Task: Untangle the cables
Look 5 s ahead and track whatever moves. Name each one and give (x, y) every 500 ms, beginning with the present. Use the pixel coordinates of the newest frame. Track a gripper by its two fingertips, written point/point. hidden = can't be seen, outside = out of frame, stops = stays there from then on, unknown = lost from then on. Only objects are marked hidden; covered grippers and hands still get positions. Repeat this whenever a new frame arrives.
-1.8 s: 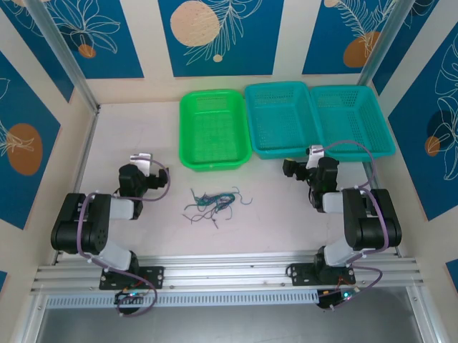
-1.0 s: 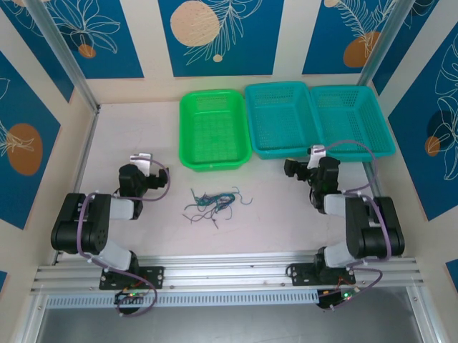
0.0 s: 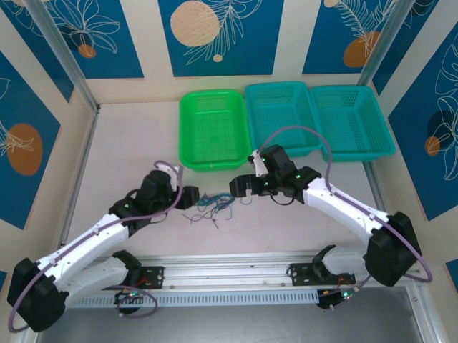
dark purple cable: (208, 211) (208, 211) (205, 210) (220, 199) (222, 196) (217, 198) (226, 199) (235, 200) (242, 203) (246, 204) (249, 205)
dark purple cable: (211, 205) (211, 205) (208, 205) (250, 198) (266, 197) (263, 200) (269, 200) (268, 200) (264, 199) (258, 199) (258, 198)
blue cable: (223, 201) (223, 201) (217, 202) (260, 199) (278, 199) (279, 202) (283, 202) (281, 201) (273, 201) (261, 200) (260, 200)
green cable: (213, 201) (213, 201) (210, 202) (254, 197) (271, 197) (271, 201) (276, 200) (274, 199) (265, 198) (254, 198) (255, 197)
robot's left gripper: (183, 189)/(197, 190) (189, 216)/(199, 216) (191, 209)/(191, 209) (154, 200)/(154, 200) (162, 203)/(163, 203) (162, 195)/(162, 195) (142, 196)/(142, 196) (150, 199)/(160, 196) (196, 186)/(208, 196) (231, 193)/(238, 212) (242, 192)/(242, 192)
robot's right gripper: (232, 188)/(254, 186) (217, 198)/(238, 194) (217, 198)/(220, 197) (276, 194)/(276, 194) (265, 194)/(279, 196) (218, 193)/(236, 186) (254, 186)/(264, 187) (261, 190)/(262, 190) (255, 188)/(255, 188) (252, 186)/(252, 186) (254, 191)/(254, 191)

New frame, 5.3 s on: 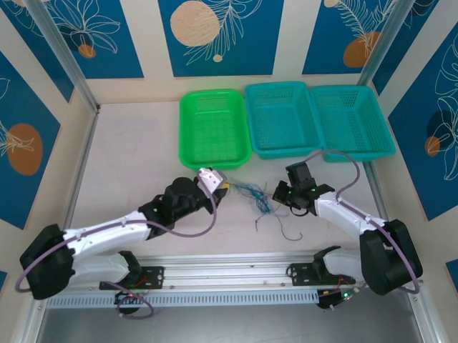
dark purple cable: (250, 205) (241, 205) (230, 203) (225, 192) (225, 190) (226, 192) (224, 195) (219, 198) (215, 201) stops
dark purple cable: (258, 198) (246, 200) (240, 200) (253, 194) (262, 200) (261, 202) (257, 206) (252, 212) (247, 218) (243, 219) (242, 217)
blue cable: (260, 199) (240, 205) (235, 206) (249, 200) (258, 208) (259, 209) (256, 213) (252, 218) (248, 224) (245, 223) (245, 218)
green cable: (255, 195) (245, 198) (238, 200) (249, 196) (256, 210) (254, 211) (250, 215) (246, 220) (241, 225) stops
robot's left gripper: (228, 183)/(228, 183) (219, 188)/(219, 188) (215, 187)/(215, 187) (180, 190)/(180, 190) (175, 189)/(176, 189) (193, 188)/(208, 199) (227, 185)/(237, 201) (234, 182)/(234, 182) (218, 177)/(219, 177) (226, 185)/(226, 186) (224, 184)/(225, 184)
robot's right gripper: (278, 194)/(278, 194) (245, 197)/(261, 192) (228, 188)/(244, 184) (255, 183)/(263, 185) (262, 184)/(264, 185) (258, 183)/(260, 183) (247, 185)/(249, 184) (245, 190)/(248, 189) (235, 200)/(257, 192) (223, 199)/(238, 188) (248, 173)/(262, 173)

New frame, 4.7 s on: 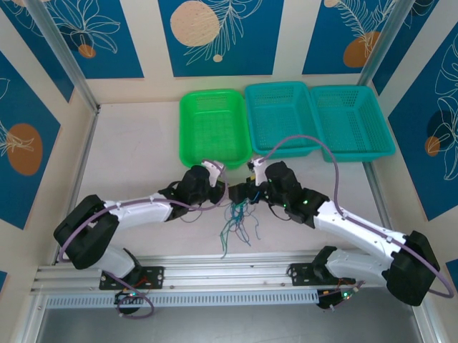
dark purple cable: (213, 203) (214, 204) (210, 203) (208, 200) (206, 193) (207, 192) (210, 199) (212, 200) (195, 199) (186, 199) (198, 199)
dark purple cable: (240, 217) (243, 217) (235, 213) (231, 201) (274, 189) (290, 181) (268, 179) (270, 177) (299, 181) (302, 186) (283, 200)
blue cable: (243, 220) (246, 217) (240, 213) (235, 197) (277, 187) (293, 179) (273, 174) (275, 172) (308, 179) (309, 186) (289, 206)
green cable: (233, 224) (241, 224) (240, 219) (238, 204) (276, 195) (290, 187) (270, 182) (273, 179) (305, 187) (305, 195) (290, 214)
robot's left gripper: (226, 184)/(226, 184) (222, 186)/(222, 186) (222, 183)/(222, 183) (219, 179)/(219, 180) (167, 171)/(167, 171) (179, 185)/(186, 187) (228, 177)/(237, 192) (259, 195)/(264, 208) (245, 183)/(246, 183) (203, 165)/(203, 166) (249, 185)/(249, 185)
robot's right gripper: (230, 187)/(247, 179) (254, 173)/(276, 176) (238, 198)/(259, 196) (239, 202)/(241, 202) (290, 190)/(290, 190) (295, 188)/(295, 188) (274, 179)/(274, 179) (274, 178)/(274, 178) (305, 180)/(305, 180) (322, 190)/(322, 191) (287, 202)/(300, 211)

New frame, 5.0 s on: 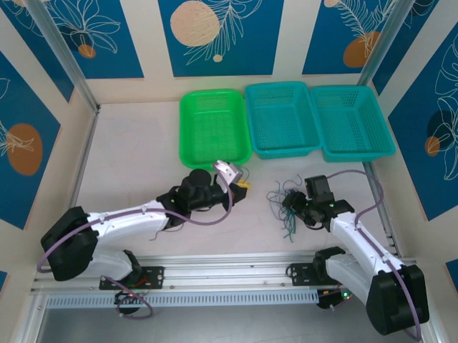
dark purple cable: (198, 199) (200, 194) (199, 191) (194, 196) (203, 171) (208, 149) (214, 126) (216, 127) (216, 134) (216, 139) (216, 139)
robot's left gripper: (249, 185)/(249, 185) (243, 175)/(243, 175) (240, 148)/(241, 148) (225, 139)/(225, 140) (192, 172)/(196, 172) (184, 167)/(199, 173) (175, 172)/(191, 182) (181, 176)/(198, 184) (210, 179)/(225, 188) (232, 186)/(245, 196) (228, 184)/(242, 195)
robot's right gripper: (287, 202)/(299, 212) (253, 189)/(266, 186) (201, 209)/(212, 198) (203, 190)/(203, 190) (223, 131)/(223, 131) (235, 72)/(235, 72) (215, 66)/(216, 66) (211, 112)/(226, 114) (266, 137)/(280, 140) (293, 191)/(305, 206) (289, 204)/(291, 205)

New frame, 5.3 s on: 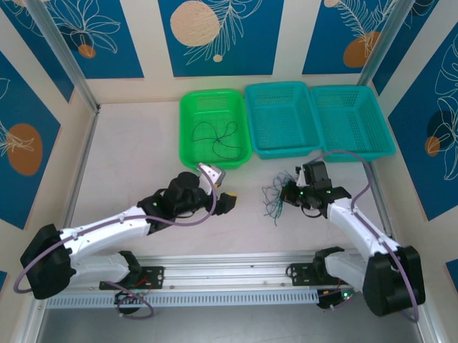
dark purple cable: (276, 194) (238, 195) (231, 201) (236, 195) (255, 190) (259, 193) (250, 194) (245, 193) (246, 192) (240, 191) (239, 196)
blue cable: (280, 194) (249, 191) (240, 195) (249, 190) (283, 188) (294, 194) (273, 194) (271, 194) (276, 194) (285, 186) (275, 181)
green cable: (279, 199) (254, 201) (246, 205) (254, 199) (289, 193) (302, 192) (279, 191) (276, 190) (280, 190) (286, 182) (276, 177)
robot's left gripper: (221, 183)/(235, 194) (212, 176)/(223, 190) (223, 188)/(226, 194) (221, 186)/(221, 186) (212, 183)/(213, 184) (196, 184)/(196, 184) (198, 187)/(198, 187) (197, 188)/(198, 188) (187, 189)/(187, 189) (173, 196)/(174, 196) (176, 197)/(189, 202)
robot's right gripper: (282, 194)/(283, 194) (249, 194)/(250, 193) (236, 201)/(237, 200) (244, 191)/(245, 191) (295, 185)/(296, 185) (325, 195)/(325, 195) (289, 190)/(301, 199) (266, 186)/(282, 189) (267, 188)/(270, 188) (276, 183)/(277, 183) (267, 173)/(268, 173)

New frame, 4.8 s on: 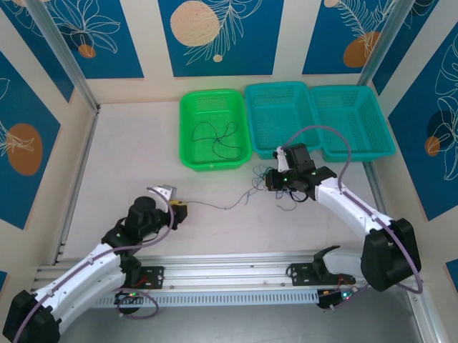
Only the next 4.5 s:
dark purple cable: (238, 197) (240, 195) (241, 189) (244, 189) (246, 189) (244, 192) (246, 195) stops
blue cable: (275, 183) (276, 179) (271, 182) (272, 183) (275, 186) (283, 189) (273, 191) stops
robot's left gripper: (181, 202)/(187, 204) (188, 187)/(200, 200) (230, 185)/(238, 197) (257, 178)/(261, 183) (257, 180)/(257, 180) (231, 165)/(231, 165) (248, 185)/(250, 189) (255, 191)/(255, 202) (259, 189)/(259, 196) (259, 187)/(259, 189)
robot's right gripper: (268, 180)/(269, 180) (269, 173)/(270, 173) (264, 176)/(264, 176) (259, 177)/(260, 177) (265, 177)/(265, 177) (278, 180)/(279, 181) (262, 183)/(263, 183) stops

